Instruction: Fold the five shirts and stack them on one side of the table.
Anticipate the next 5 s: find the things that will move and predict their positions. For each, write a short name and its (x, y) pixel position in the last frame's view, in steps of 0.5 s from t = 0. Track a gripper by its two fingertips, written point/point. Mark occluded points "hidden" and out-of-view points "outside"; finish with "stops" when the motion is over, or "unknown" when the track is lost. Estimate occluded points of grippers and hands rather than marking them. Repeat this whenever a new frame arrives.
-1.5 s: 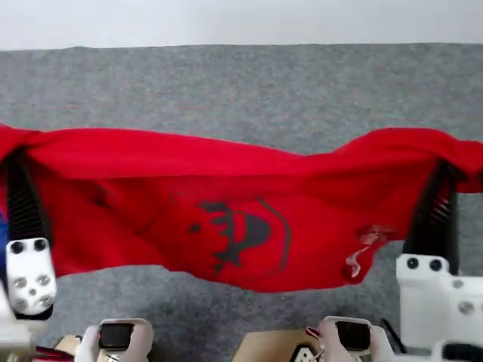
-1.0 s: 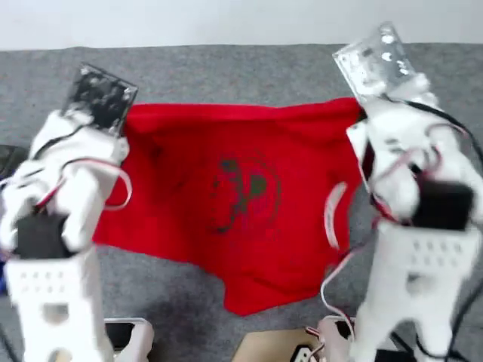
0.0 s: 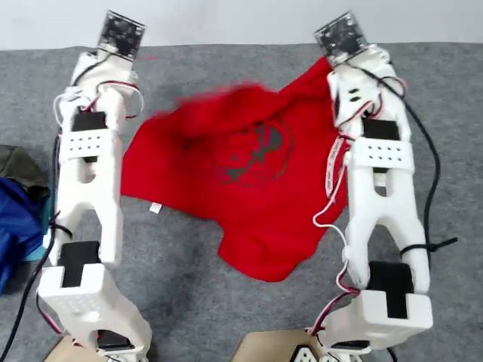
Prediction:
red T-shirt: (240, 170) (237, 174) (235, 179) stops
left gripper: (125, 64)/(117, 62) (153, 86)/(139, 82) (182, 108)/(161, 101) (199, 120)/(180, 112) (208, 124)/(196, 117) (195, 107)/(183, 99) (203, 126)/(186, 113) (202, 122)/(195, 116) (187, 109)/(180, 103) stops
right gripper: (334, 69)/(342, 66) (324, 92)/(332, 88) (315, 116)/(322, 111) (311, 125)/(319, 120) (312, 124)/(319, 119) (315, 118)/(322, 113) (312, 131)/(319, 125) (312, 129)/(320, 124) (317, 131)/(324, 126) (315, 133)/(323, 128) (312, 135)/(320, 130)

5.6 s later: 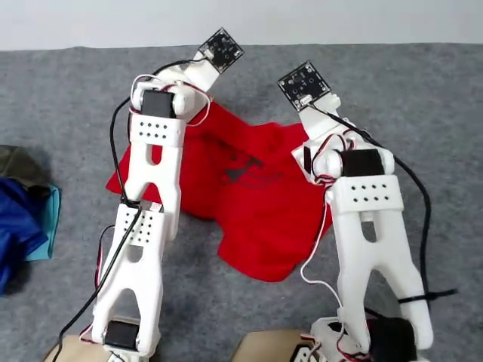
red T-shirt: (234, 179) (232, 179) (230, 178) (229, 178) (229, 178) (229, 178) (230, 178) (228, 177) (225, 170) (230, 174) (238, 193)
left gripper: (192, 106)/(185, 100) (199, 122)/(185, 109) (210, 137)/(191, 119) (215, 143)/(198, 127) (220, 145)/(207, 134) (222, 145)/(214, 138) (205, 126)/(198, 120) (180, 119)/(174, 112) (153, 108)/(148, 101) (115, 98)/(109, 90) (106, 126)/(97, 113)
right gripper: (309, 137)/(316, 132) (303, 145)/(311, 140) (299, 147)/(307, 141) (300, 146)/(307, 141) (300, 146)/(308, 141) (301, 146)/(308, 141) (300, 155)/(308, 149) (291, 165)/(298, 159) (294, 148)/(302, 142) (306, 133)/(314, 128) (306, 143)/(314, 138)

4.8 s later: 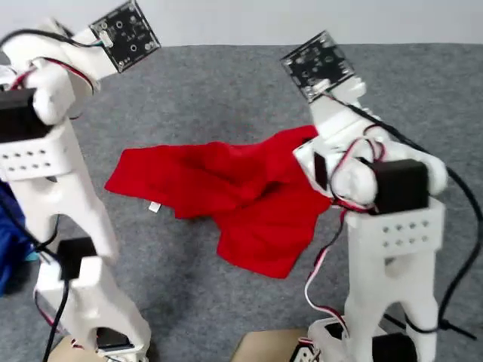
red T-shirt: (239, 192) (237, 194) (234, 196) (234, 195) (234, 195) (234, 192) (233, 192) (227, 186) (217, 175) (213, 179) (219, 192)
left gripper: (85, 102)/(77, 93) (138, 162)/(126, 144) (191, 222)/(175, 195) (193, 201)/(178, 177) (191, 210)/(183, 195) (189, 189)/(182, 179) (188, 193)/(178, 179) (173, 175)/(167, 167) (147, 142)/(141, 135) (136, 144)/(130, 137) (147, 167)/(128, 148)
right gripper: (309, 141)/(317, 136) (301, 146)/(309, 141) (294, 151)/(301, 146) (294, 151)/(301, 146) (294, 151)/(301, 146) (294, 151)/(301, 146) (294, 151)/(301, 146) (301, 149)/(309, 144) (314, 147)/(321, 142) stops

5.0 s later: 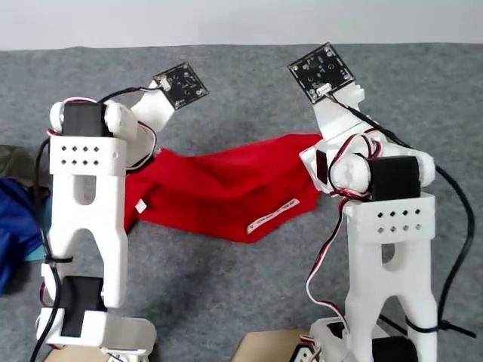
red T-shirt: (219, 192) (219, 192) (219, 191) (221, 188) (221, 187) (219, 189) (219, 189) (219, 188) (219, 187) (219, 184) (215, 180)
left gripper: (147, 167)/(128, 148) (164, 182)/(146, 164) (164, 164)/(154, 154) (146, 130)/(139, 123) (158, 148)/(146, 134) (186, 186)/(171, 164) (198, 194)/(185, 176) (200, 191)/(192, 180) (185, 182)/(178, 174) (166, 161)/(159, 153) (150, 143)/(143, 136)
right gripper: (318, 146)/(325, 141) (316, 149)/(324, 144) (314, 151)/(321, 146) (316, 143)/(323, 138) (316, 140)/(323, 135) (314, 144)/(321, 139) (314, 144)/(321, 139) (314, 144)/(321, 139) (314, 144)/(321, 139) (314, 143)/(322, 138) (309, 142)/(316, 136)

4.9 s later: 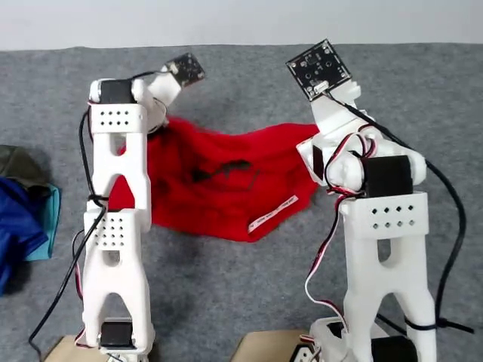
red T-shirt: (219, 179) (201, 187) (183, 196) (178, 200) (177, 202) (177, 202) (177, 202) (180, 197) (192, 171) (196, 137) (230, 192)
left gripper: (155, 134)/(148, 127) (130, 177)/(123, 168) (105, 219)/(99, 209) (107, 237)/(97, 215) (112, 245)/(99, 219) (108, 247)/(99, 229) (109, 248)/(103, 239) (103, 228)/(97, 220) (68, 136)/(60, 131) (3, 100)/(0, 102) (0, 167)/(0, 173)
right gripper: (315, 140)/(322, 134) (284, 152)/(291, 146) (254, 164)/(261, 157) (245, 171)/(252, 164) (243, 175)/(250, 168) (243, 175)/(250, 168) (248, 172)/(254, 165) (251, 164)/(258, 158) (300, 118)/(309, 112) (374, 39)/(402, 39) (425, 115)/(465, 117)

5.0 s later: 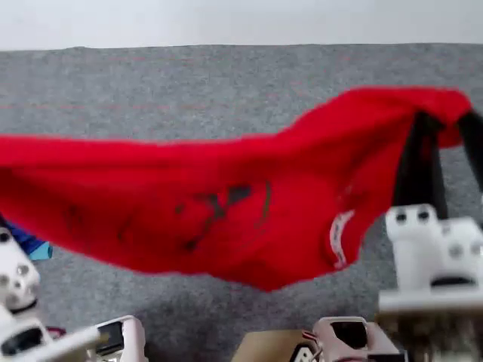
red T-shirt: (230, 192) (200, 207) (185, 191) (180, 187) (180, 189) (180, 190) (180, 190) (181, 189) (183, 189) (186, 189) (191, 187)
left gripper: (0, 167)/(0, 173) (11, 127)/(1, 127) (59, 100)/(51, 97) (84, 106)/(77, 102) (93, 130)/(86, 125) (97, 138)/(90, 134) (97, 138)/(90, 134) (97, 134)/(91, 129) (101, 136)/(94, 130) (107, 149)/(100, 143) (92, 130)/(85, 124)
right gripper: (425, 115)/(465, 117) (332, 102)/(346, 97) (323, 75)/(333, 70) (293, 80)/(306, 70) (246, 104)/(263, 90) (216, 119)/(232, 105) (199, 129)/(210, 116) (207, 120)/(216, 111) (227, 105)/(234, 98) (255, 87)/(263, 81) (283, 92)/(291, 85)

